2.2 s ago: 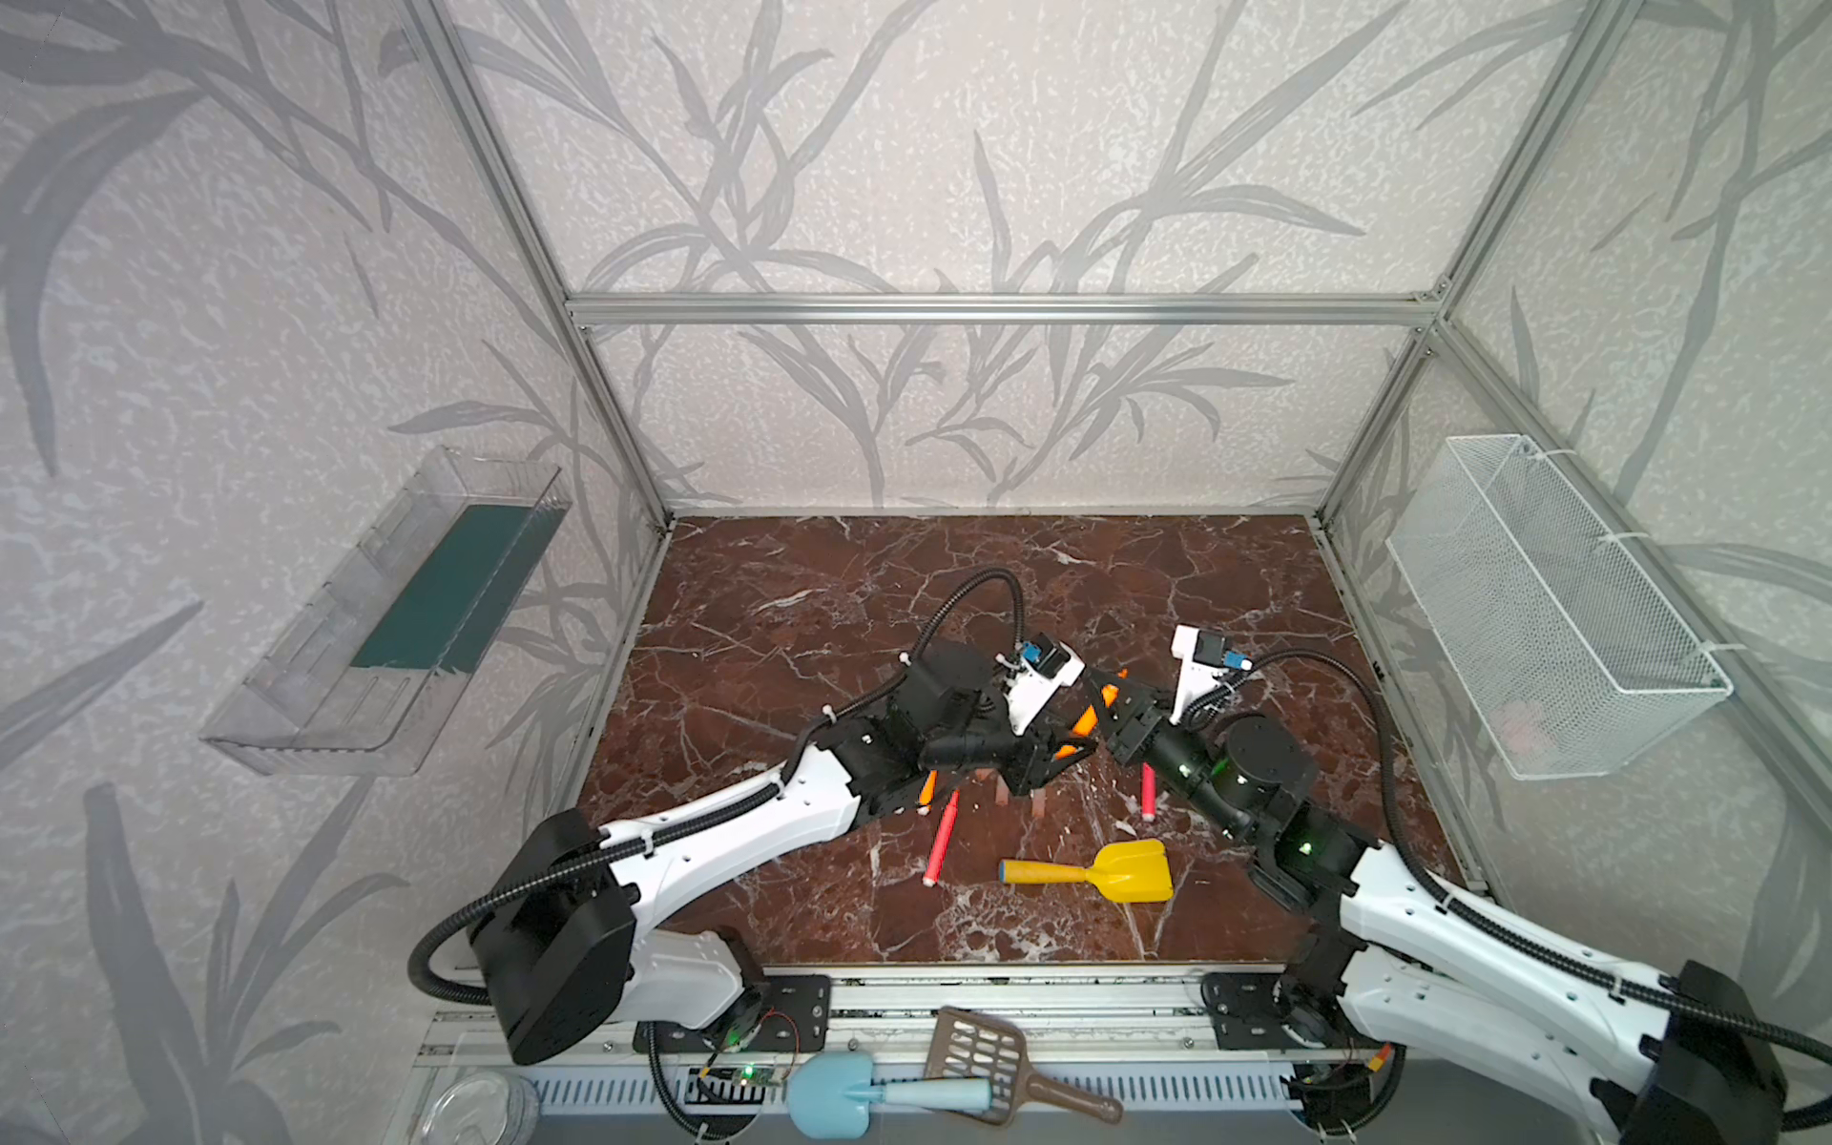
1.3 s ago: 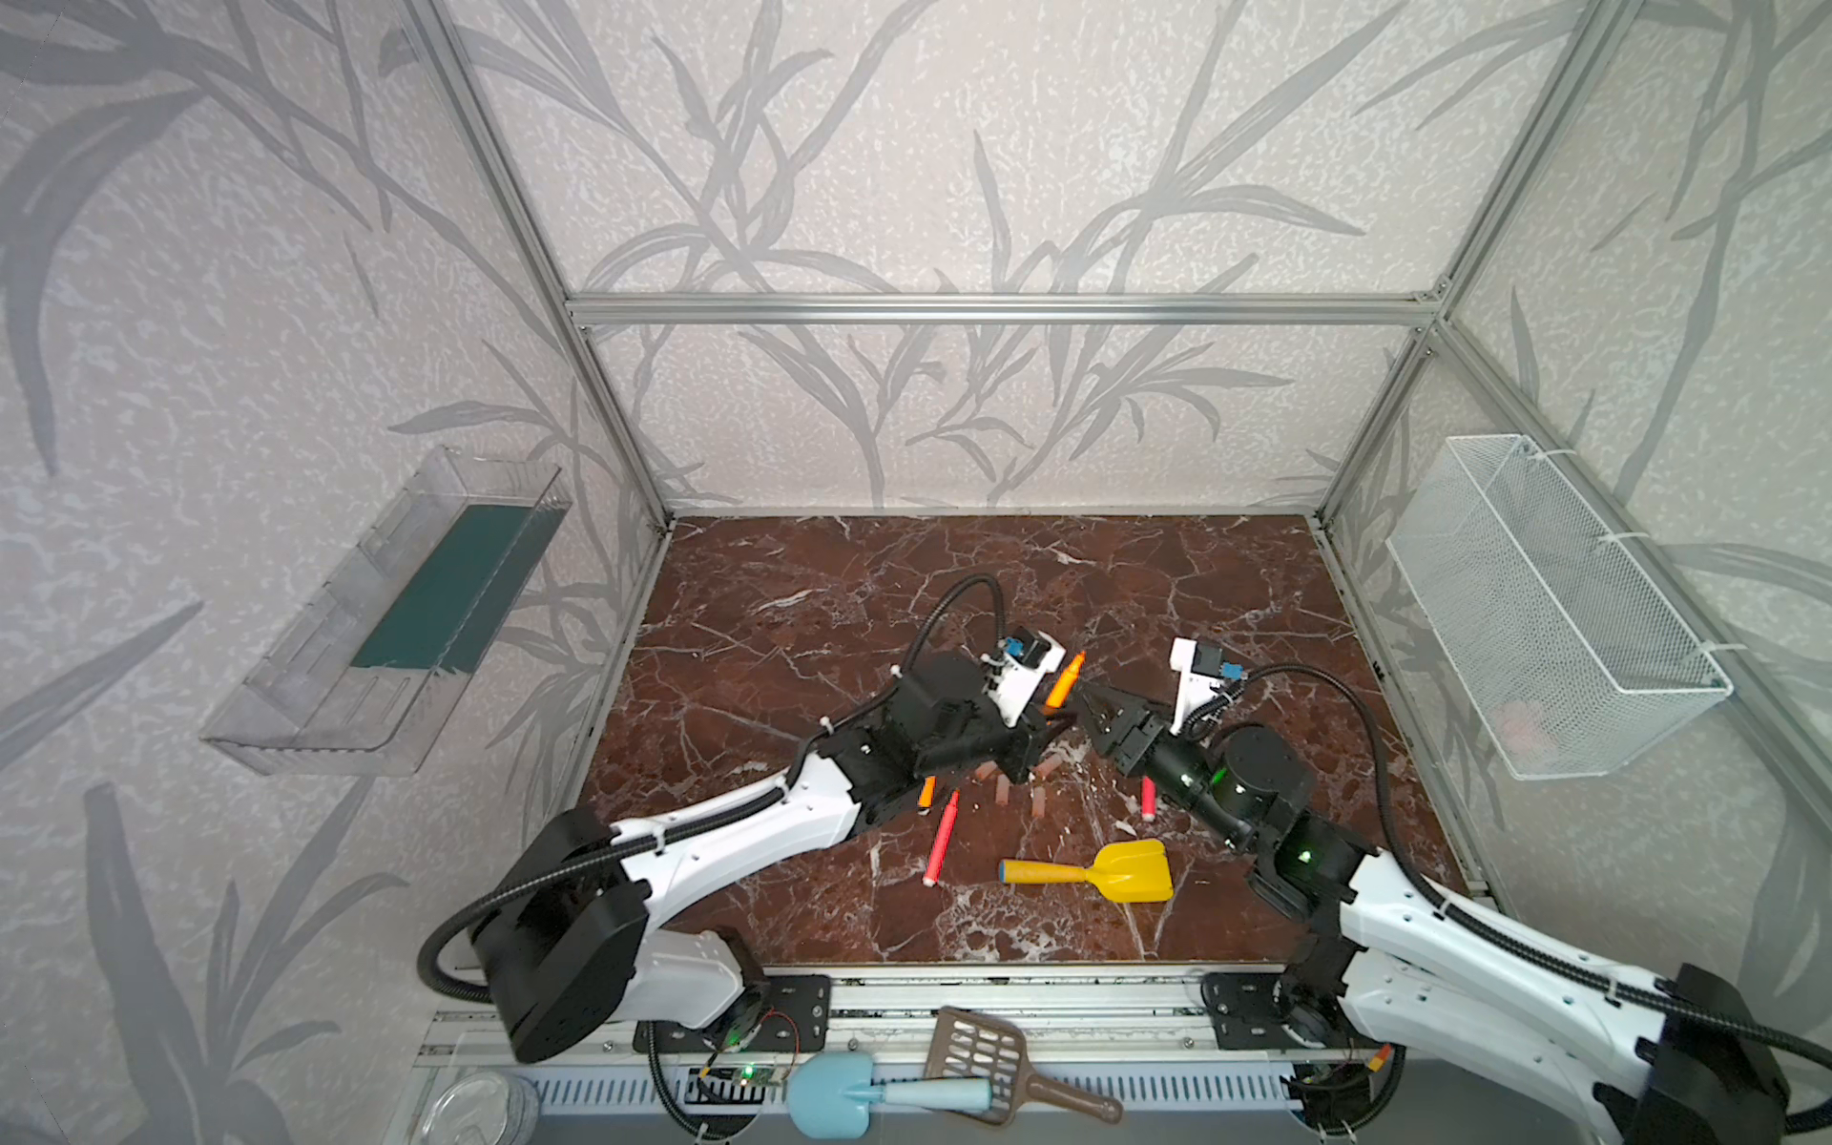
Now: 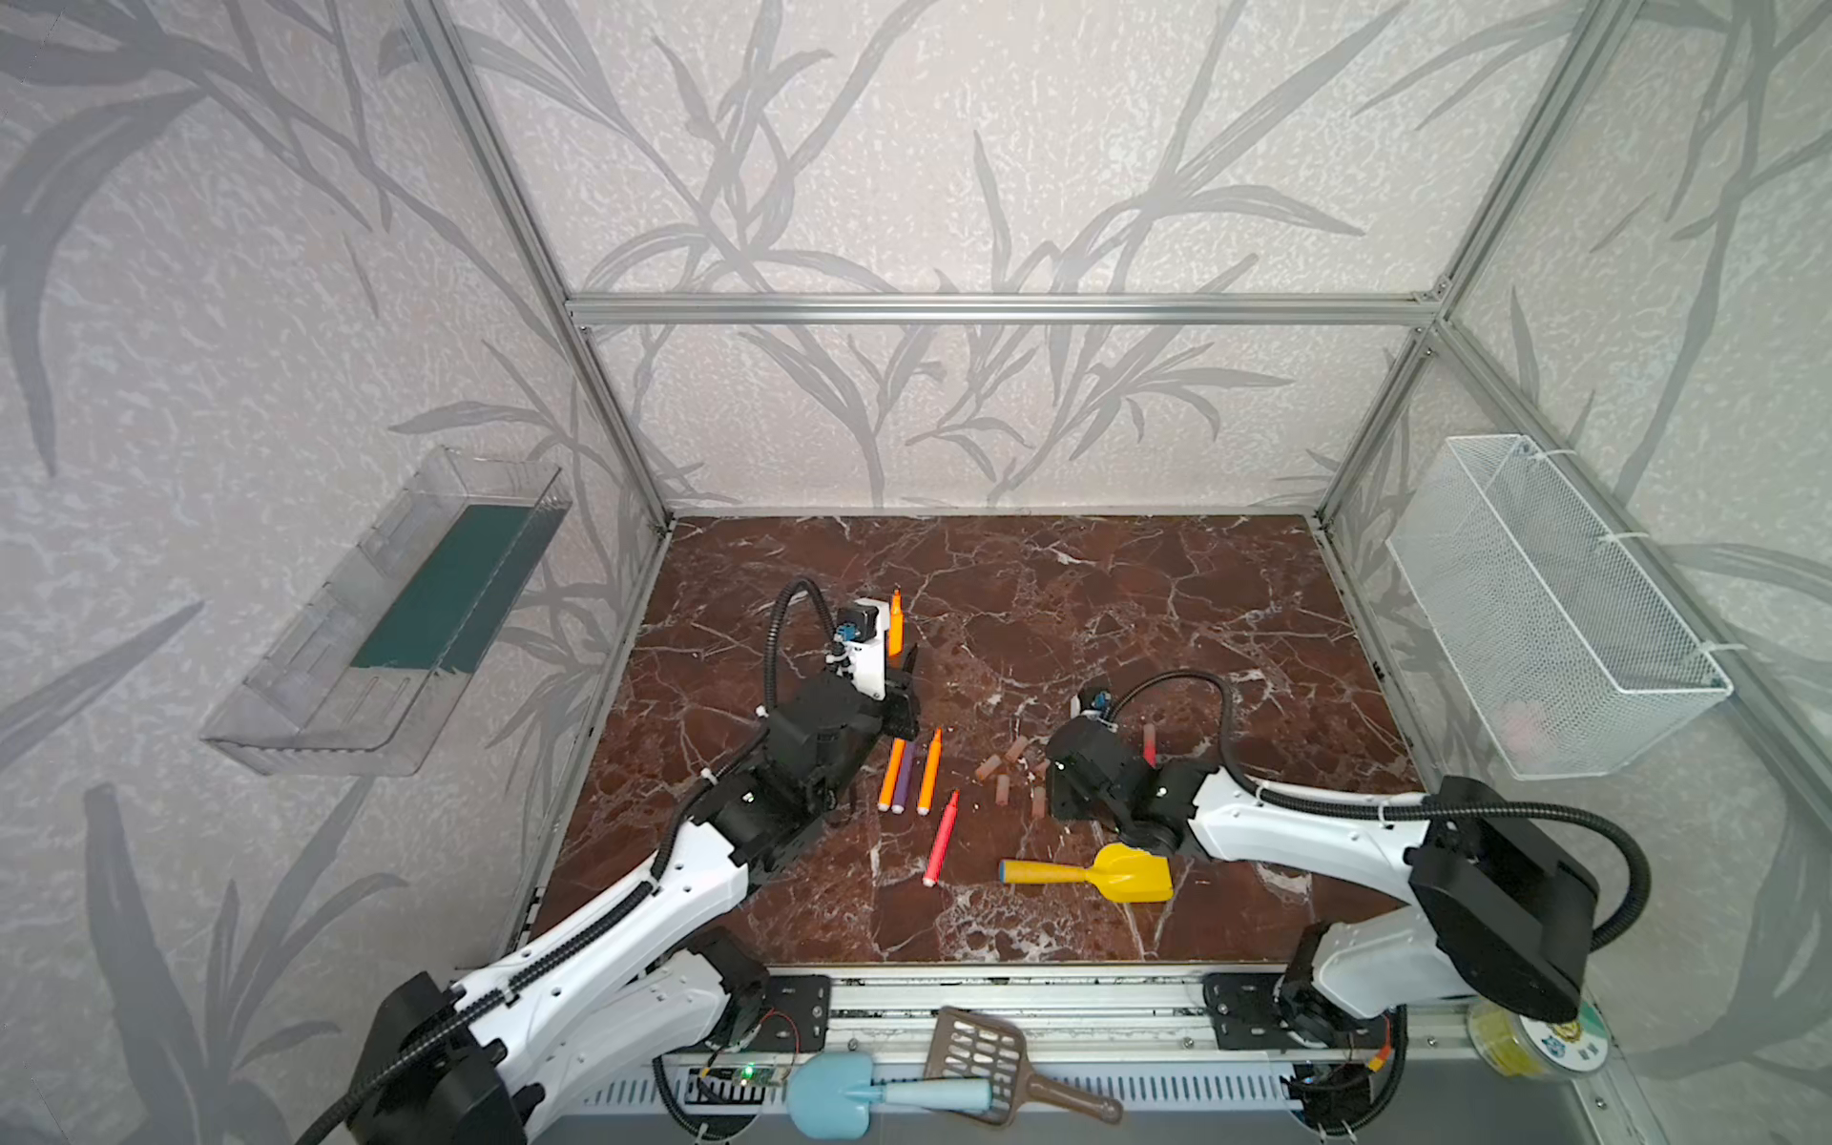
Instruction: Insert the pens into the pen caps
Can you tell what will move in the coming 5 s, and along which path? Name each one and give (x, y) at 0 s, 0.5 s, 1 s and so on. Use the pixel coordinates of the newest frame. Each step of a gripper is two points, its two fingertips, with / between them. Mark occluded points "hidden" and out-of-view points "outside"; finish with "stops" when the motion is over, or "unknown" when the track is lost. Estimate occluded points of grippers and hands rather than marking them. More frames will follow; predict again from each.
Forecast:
orange pen: (896, 635) (893, 635) (893, 635) (893, 635) (908, 689) (929, 762) (971, 773) (1015, 780) (1059, 787) (1070, 765) (1076, 756)
translucent pen cap: (1036, 801) hidden hidden hidden hidden hidden hidden hidden (1125, 704) (1112, 706) (1102, 698)
robot's left gripper: (903, 642)/(912, 644) (900, 641)/(909, 643) (900, 642)/(910, 644) (901, 641)/(910, 644) (922, 657)/(931, 659) (949, 776)/(955, 779) (995, 752)/(1002, 755) (1023, 715)/(1030, 719) (1077, 813)/(1082, 815) (1092, 784)/(1098, 787) (1091, 784)/(1097, 786)
robot's right gripper: (1045, 775)/(1074, 776) (1019, 787)/(1041, 785) (1036, 797)/(1054, 795) (1033, 792)/(1046, 790) (1048, 798)/(1057, 797) (1097, 783)/(1105, 784) (1168, 736)/(1174, 739) (1161, 653)/(1165, 656) (1126, 680)/(1129, 682) (1112, 690)/(1116, 692) (1101, 674)/(1104, 677)

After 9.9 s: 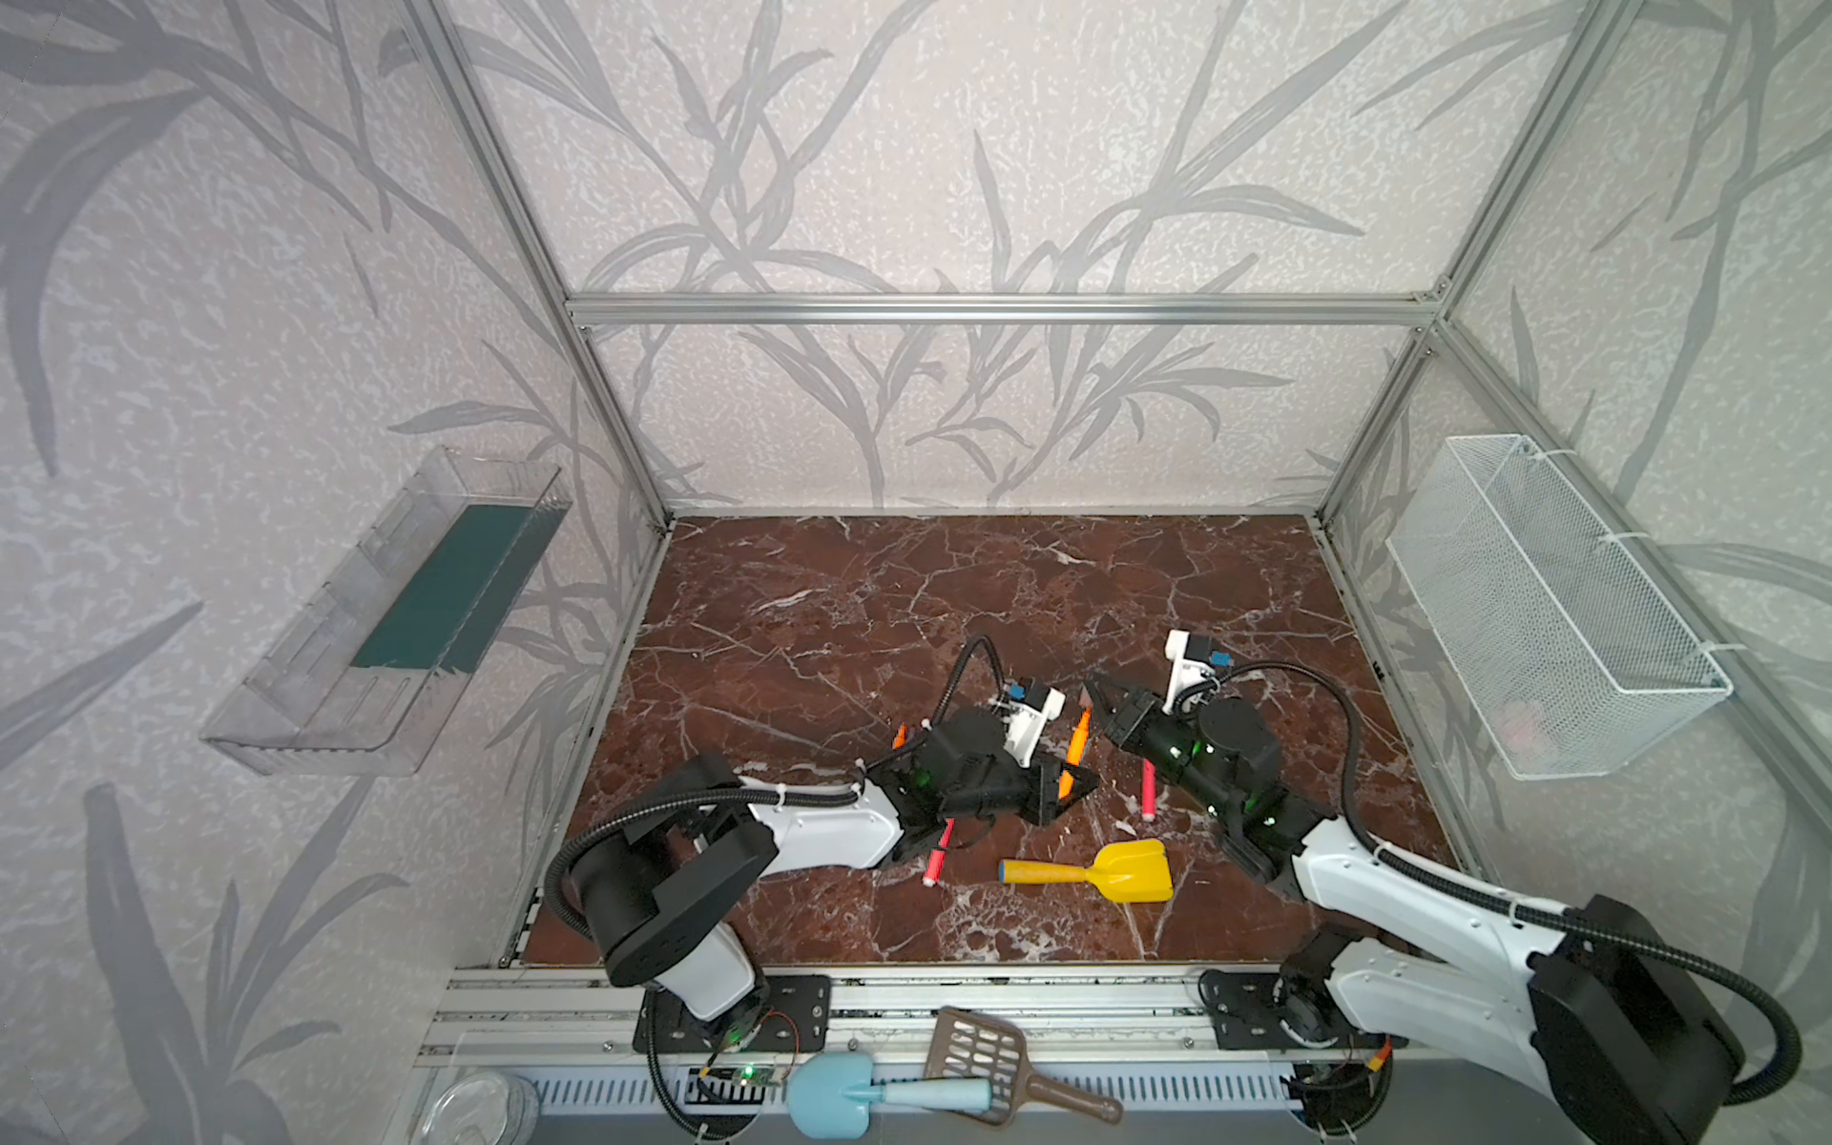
translucent pen cap: (1085, 698) (1082, 703) (1077, 706) (1074, 701) (1072, 694) (1074, 699) (1079, 712) (1090, 711) (1095, 728) stops
robot's right gripper: (1086, 678)/(1089, 680) (1085, 684)/(1089, 686) (1077, 692)/(1081, 693) (1088, 694)/(1091, 694) (1091, 704)/(1108, 704) (1078, 678)/(1098, 678) (1066, 683)/(1071, 683) (1078, 679)/(1081, 679) (1085, 702)/(1089, 702) (1077, 710)/(1081, 710) (1073, 717)/(1076, 715)

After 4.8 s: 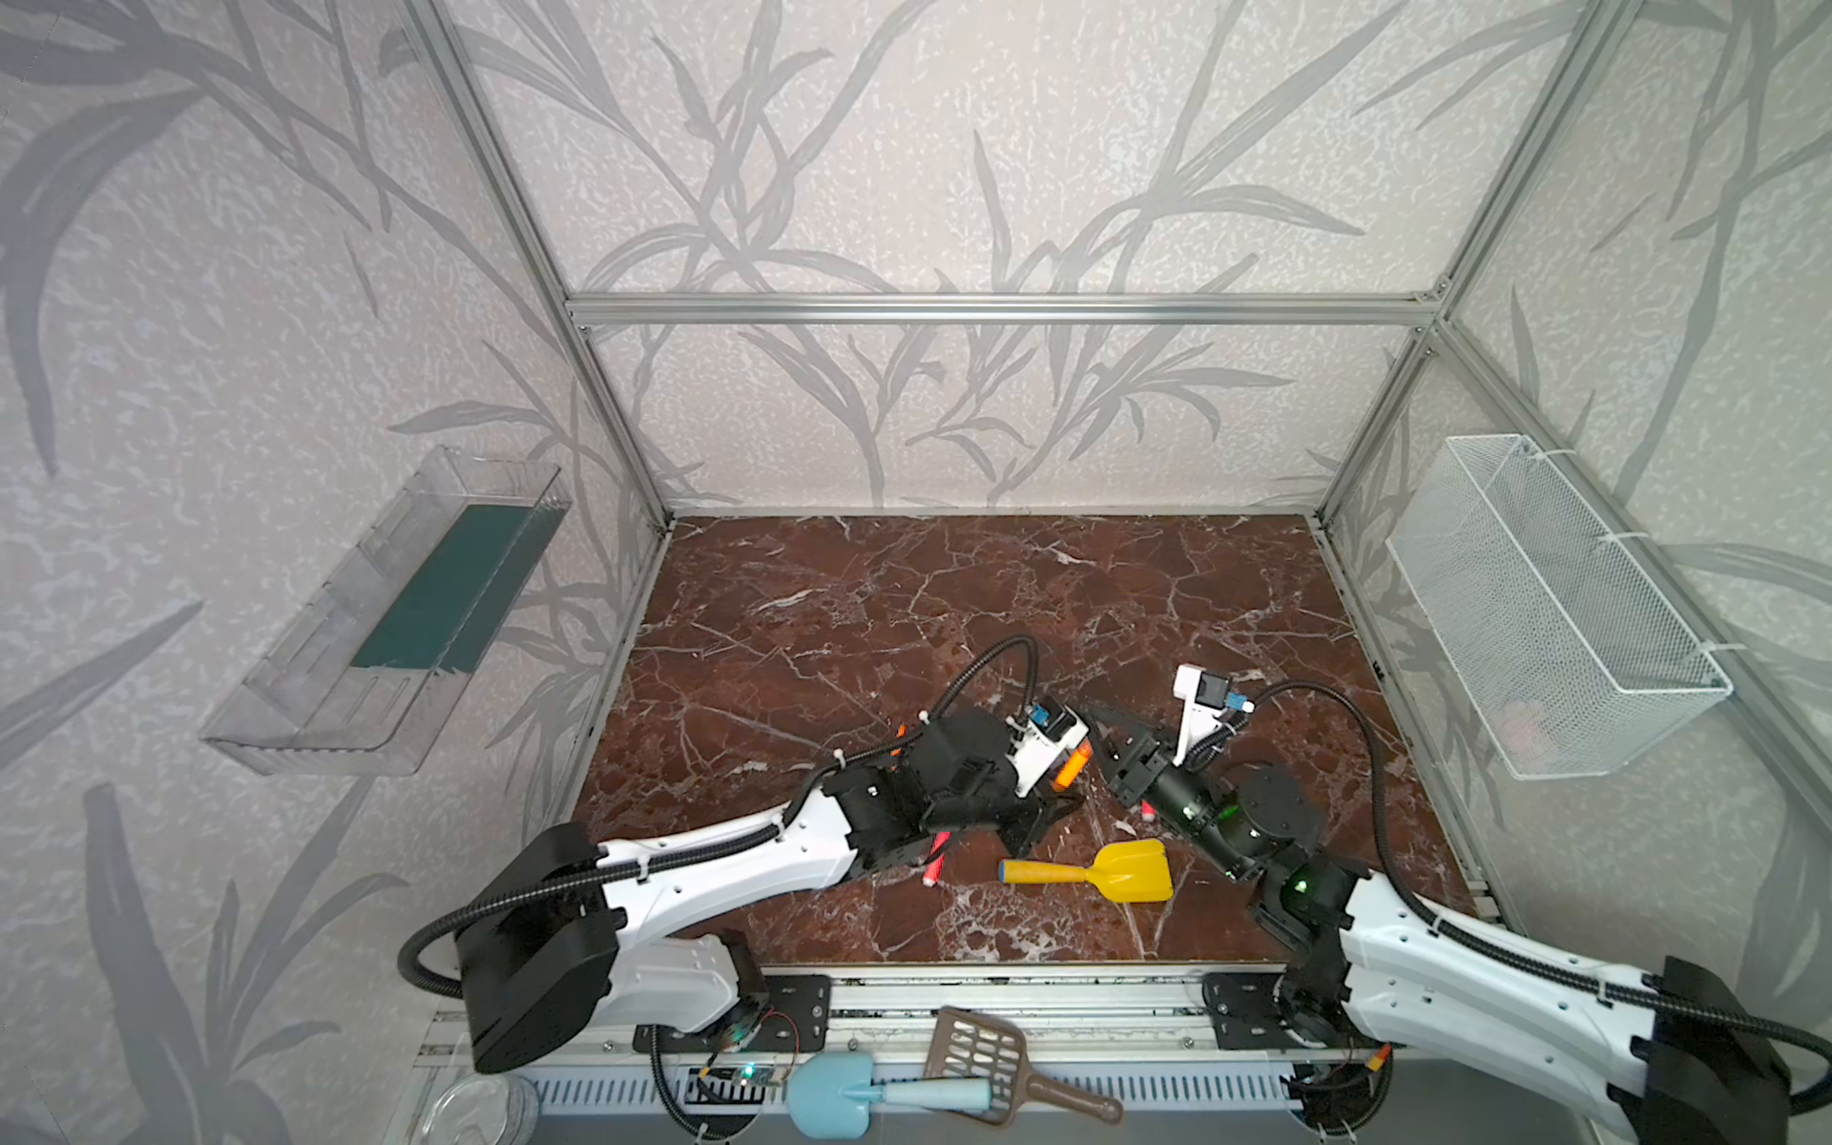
orange pen: (1065, 776) (1067, 772) (1069, 768) (1071, 764) (1095, 776) (1107, 778) (1119, 781) (1088, 786) (1064, 787) stops
robot's left gripper: (1075, 785)/(1081, 792) (1075, 790)/(1081, 799) (1085, 786)/(1091, 795) (1084, 772)/(1090, 781) (1001, 735)/(1040, 760) (966, 738)/(1006, 757) (942, 738)/(985, 752) (935, 772)/(974, 778) (928, 824)/(964, 833) (927, 839)/(962, 849) (940, 842)/(967, 849)
robot's right gripper: (1077, 713)/(1080, 711) (1069, 716)/(1073, 714) (1049, 729)/(1057, 725) (1043, 728)/(1048, 725) (1112, 718)/(1120, 718) (1090, 746)/(1098, 747) (1100, 748)/(1108, 749) (1119, 759)/(1136, 759) (1133, 754)/(1152, 754) (1135, 758)/(1154, 756) (1189, 753)/(1210, 756)

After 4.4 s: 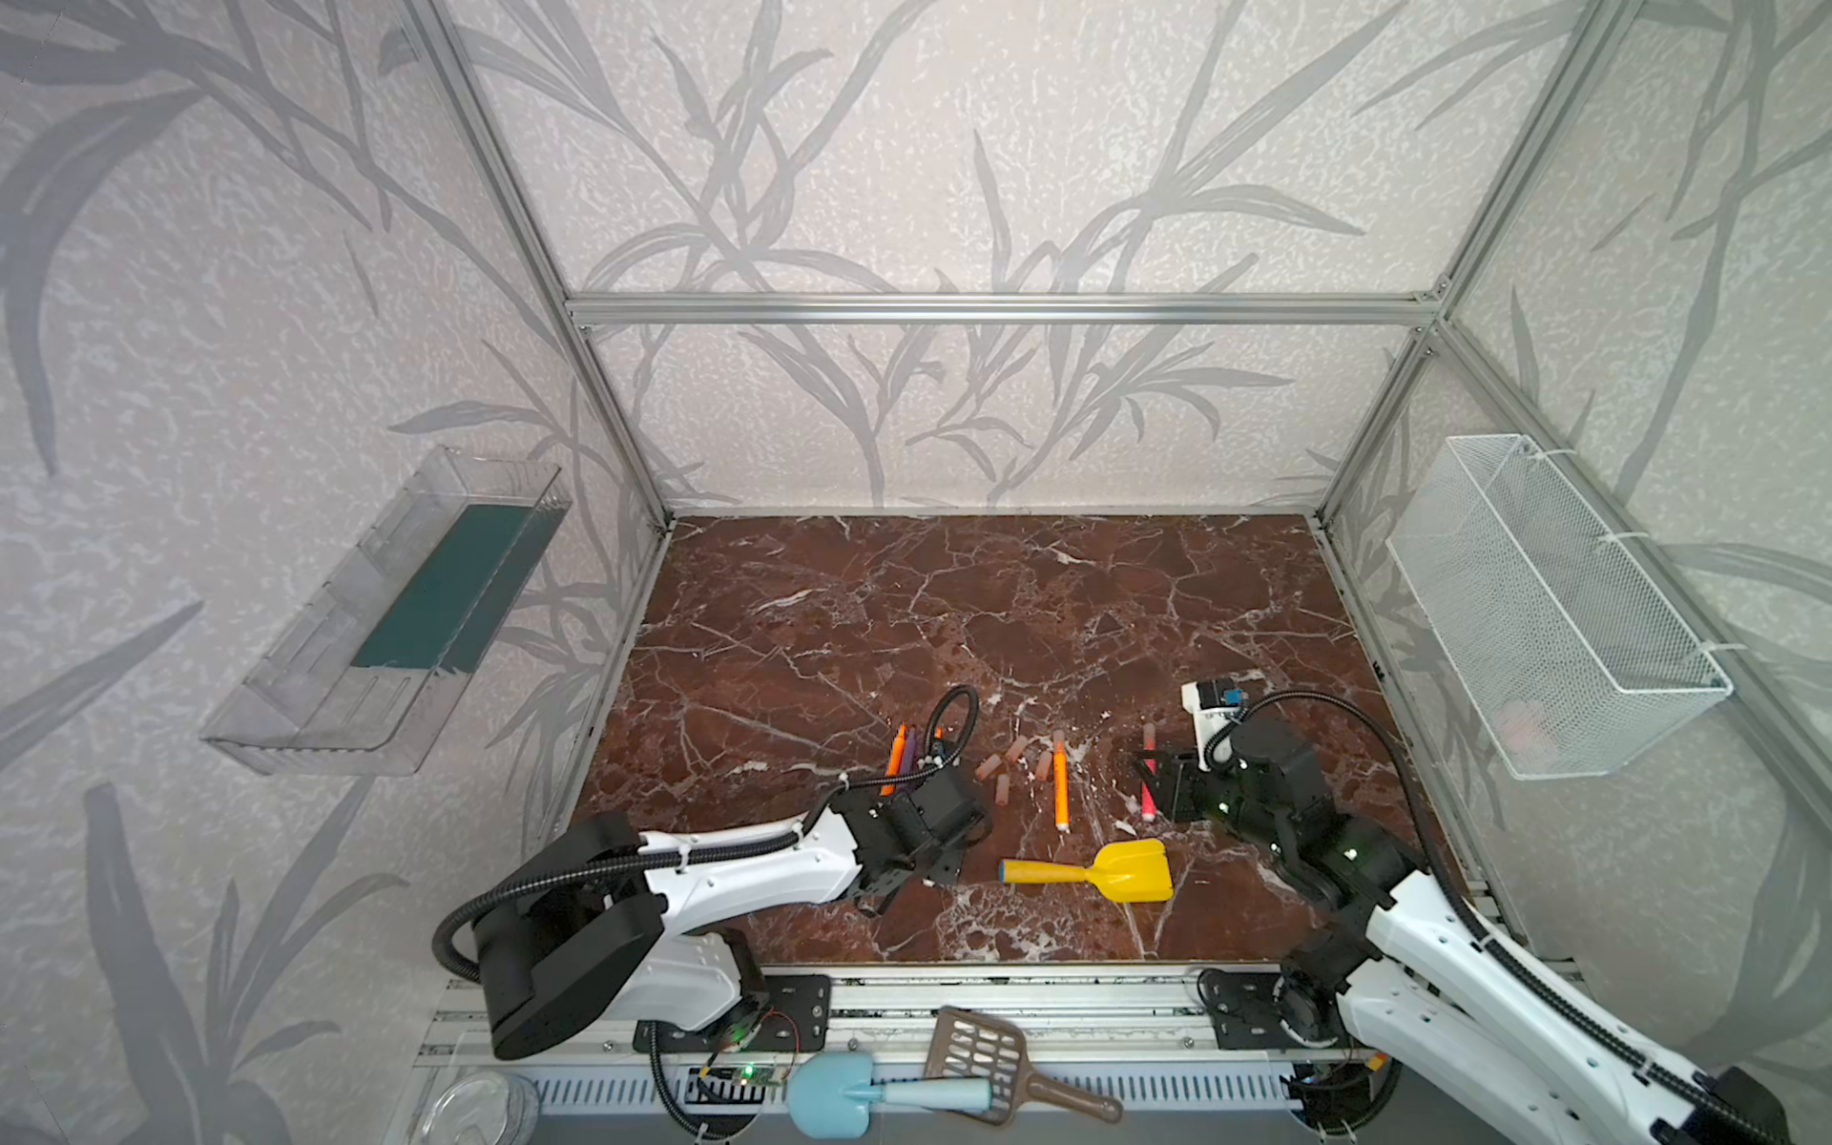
pink pen: (942, 839) (946, 839) (949, 839) (953, 839) (945, 833) (1008, 772) (1059, 744) (1066, 765) stops
robot's left gripper: (926, 835)/(961, 844) (938, 842)/(966, 850) (956, 835)/(968, 839) (957, 831)/(965, 833) (946, 824)/(954, 825) (1012, 738)/(1019, 740) (1060, 745)/(1065, 749) (1075, 760)/(1081, 765) (1080, 762)/(1086, 767) stops
robot's right gripper: (1132, 757)/(1151, 755) (1181, 747)/(1202, 749) (1212, 761)/(1226, 766) (1226, 772)/(1229, 774) (1227, 764)/(1237, 771) (1189, 745)/(1218, 755) (1087, 749)/(1110, 747) (1072, 726)/(1083, 727) (1066, 731)/(1076, 732) stops

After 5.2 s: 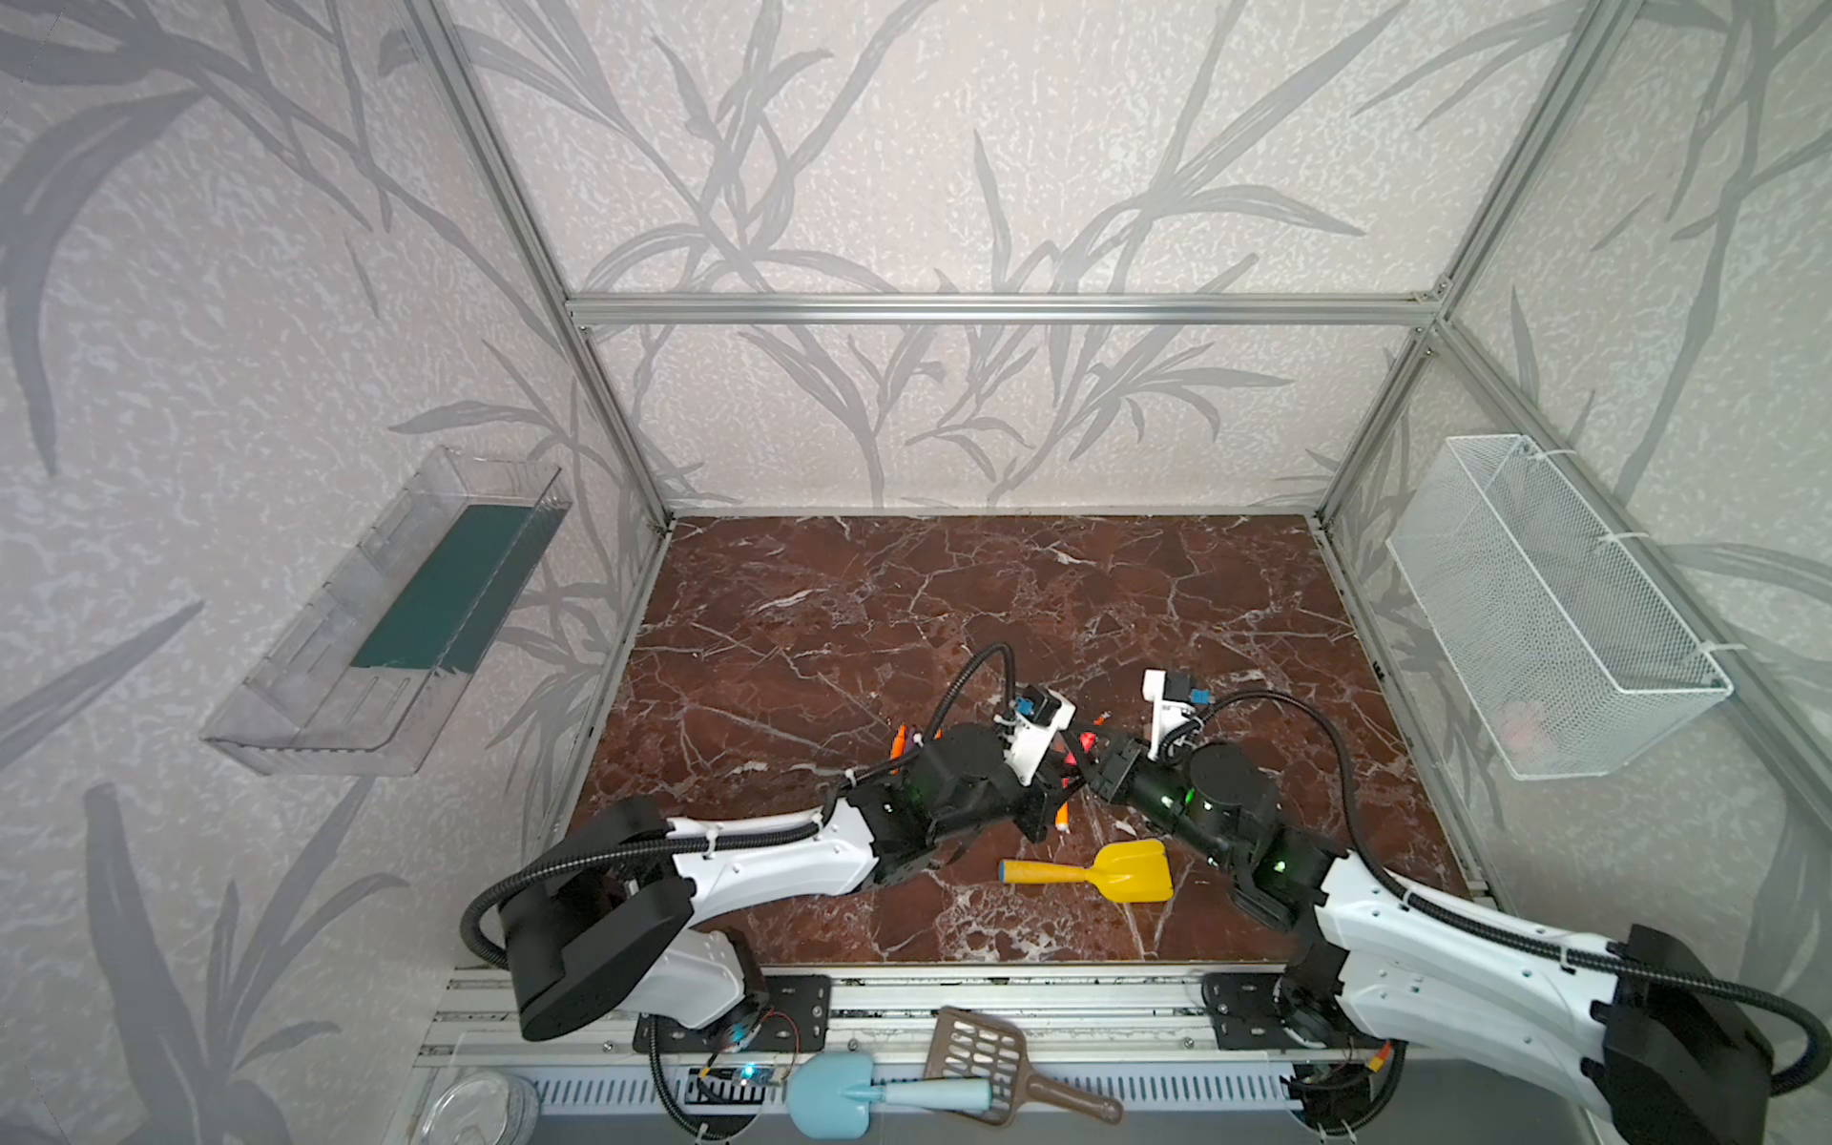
pink pen: (1073, 764) (1005, 751) (937, 738) (910, 733) (908, 733) (907, 733) (907, 733) (907, 733) (937, 743) (1017, 773) (1048, 776)
translucent pen cap: hidden hidden (1016, 750) (1016, 750) hidden hidden hidden hidden hidden hidden (1076, 725)
robot's left gripper: (1085, 766)/(1090, 771) (985, 728)/(992, 730) (925, 736)/(933, 737) (919, 742)/(927, 743) (917, 744)/(925, 745) (917, 744)/(925, 745) (917, 743)/(925, 744) (917, 742)/(925, 743) (942, 747)/(950, 748) (1038, 781)/(1045, 784) (1060, 786)/(1067, 790)
robot's right gripper: (1061, 727)/(1066, 728) (1073, 740)/(1089, 744) (1041, 744)/(1058, 743) (1034, 763)/(1047, 761) (1035, 764)/(1047, 762) (1027, 756)/(1044, 754) (1030, 755)/(1046, 754) (1035, 756)/(1043, 755) (1041, 743)/(1048, 742) (1071, 706)/(1078, 706) (1076, 700)/(1082, 702)

